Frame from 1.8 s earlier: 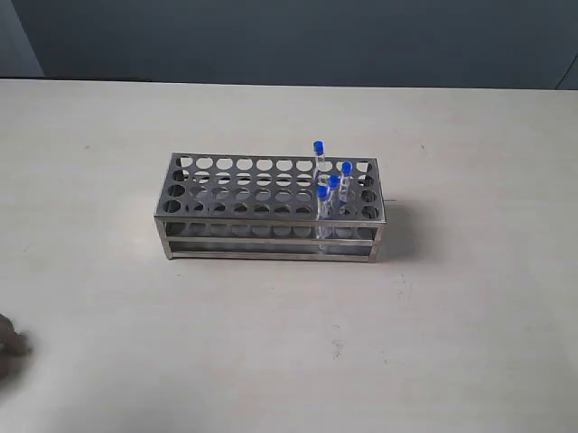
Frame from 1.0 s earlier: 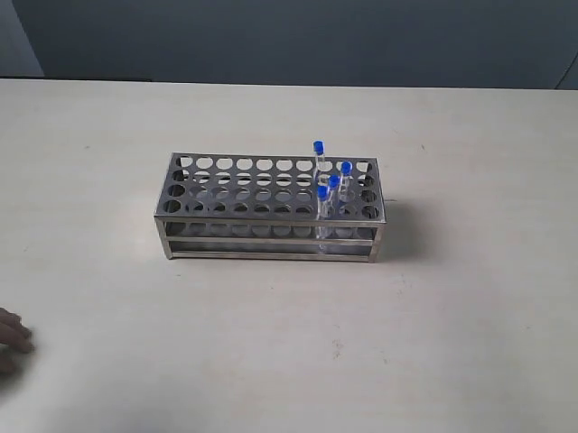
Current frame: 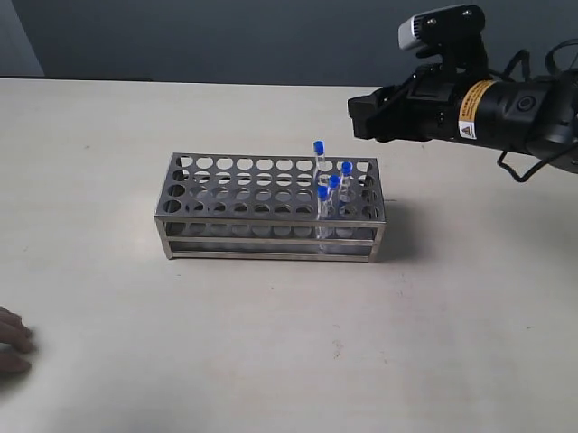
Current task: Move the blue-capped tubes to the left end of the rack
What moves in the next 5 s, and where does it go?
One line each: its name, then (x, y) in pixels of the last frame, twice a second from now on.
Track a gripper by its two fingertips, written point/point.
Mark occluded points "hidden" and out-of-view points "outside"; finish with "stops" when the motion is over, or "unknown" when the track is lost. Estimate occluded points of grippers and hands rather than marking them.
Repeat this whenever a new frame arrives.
blue-capped test tube: (345, 192) (345, 192) (345, 192) (345, 192) (345, 192) (345, 191) (346, 187) (347, 179) (348, 165) (338, 133) (263, 107)
robot's right gripper: (350, 103)/(382, 93) (325, 135)/(353, 123) (322, 168)/(350, 154) (329, 174)/(357, 159) (319, 174)/(341, 163) (329, 168)/(337, 164) (330, 166)/(338, 163) (333, 156)/(341, 152) (334, 141)/(342, 138) (333, 108)/(341, 104) (239, 55)/(248, 49)

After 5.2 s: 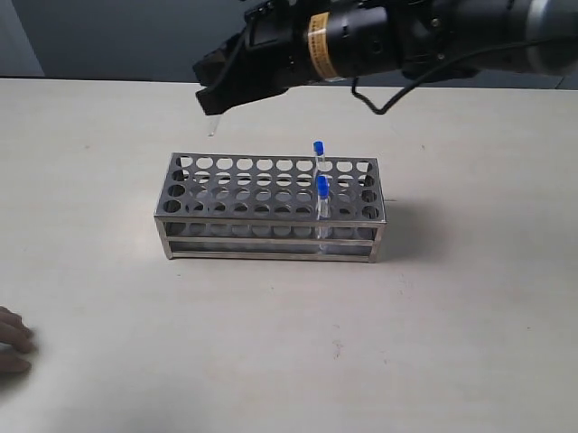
blue-capped test tube: (219, 102) (182, 131) (182, 147) (181, 162) (181, 171) (180, 173) (182, 170) (182, 174) stops
robot's right gripper: (195, 72)/(203, 66) (162, 101)/(169, 96) (169, 129)/(176, 123) (145, 139)/(152, 133) (143, 146)/(150, 140) (130, 156)/(149, 143) (142, 147)/(150, 141) (145, 153)/(153, 148) (116, 171)/(154, 148) (160, 38)/(200, 27) (295, 81)/(316, 80)

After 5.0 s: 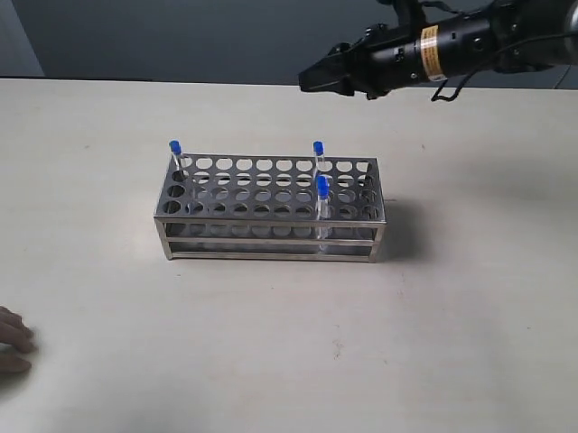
blue-capped test tube: (320, 172) (320, 172) (320, 172) (320, 172) (320, 172) (309, 171) (260, 167) (212, 163) (172, 160) (174, 170) (176, 181)
robot's right gripper: (295, 81)/(316, 80) outside (323, 145)/(350, 126) (301, 141)/(327, 123) (303, 150)/(328, 130) (303, 151)/(310, 146) (274, 89)/(282, 83) (143, 112)/(151, 104) (136, 128)/(144, 120) (136, 130)/(143, 122) (141, 143)/(148, 135)

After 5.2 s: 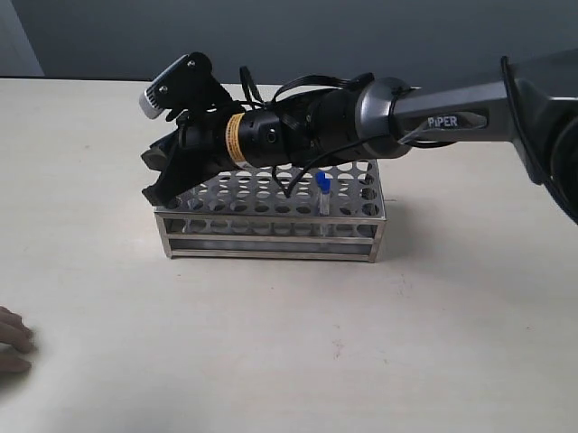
blue-capped test tube: (177, 185) (179, 191) (180, 194) stops
robot's right gripper: (146, 156)/(153, 149) (144, 168)/(165, 146) (157, 55)/(187, 30) (275, 131)/(306, 108) (320, 158)/(354, 138) (362, 148)/(401, 133) outside outside (407, 152)/(443, 138) (351, 164)/(383, 143) (324, 199)/(351, 179)

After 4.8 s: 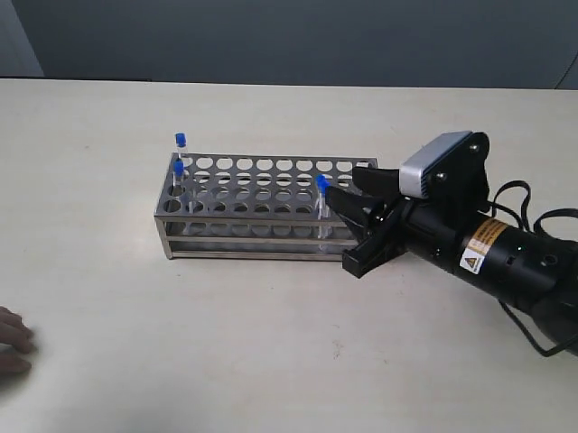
blue-capped test tube: (323, 218) (323, 218) (323, 218) (327, 209) (327, 160) (294, 130) (239, 132) (184, 133) (176, 147) (179, 164) (183, 182)
robot's right gripper: (330, 189)/(358, 168) (320, 197)/(347, 178) (317, 193)/(337, 180) (321, 192)/(329, 186) (333, 136)/(343, 129) (261, 31)/(271, 23) (166, 88)/(175, 81) (160, 104)/(168, 97) (164, 117)/(172, 110) (166, 146)/(180, 137) (187, 103)/(211, 86)

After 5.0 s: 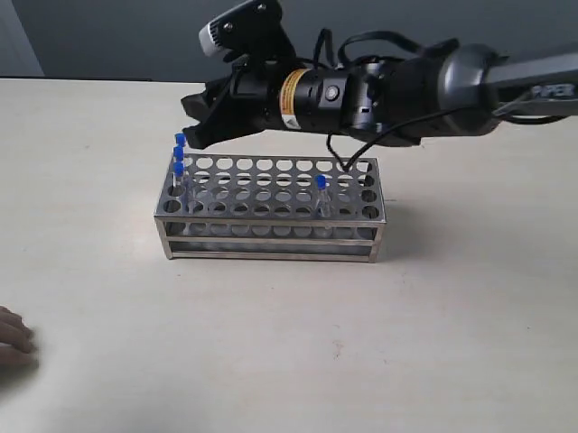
blue-capped test tube: (324, 206) (324, 206) (324, 206) (327, 200) (273, 156) (224, 138) (184, 161) (169, 168) (171, 192) (173, 204) (175, 216)
robot's right gripper: (187, 103)/(211, 86) (304, 124)/(330, 112) (308, 168)/(332, 155) (317, 176)/(326, 171) (312, 115)/(322, 109) (183, 96)/(195, 88) (161, 148)/(171, 140) (143, 152)/(153, 143) (152, 175)/(161, 166) (154, 182)/(163, 173) (152, 193)/(175, 172)

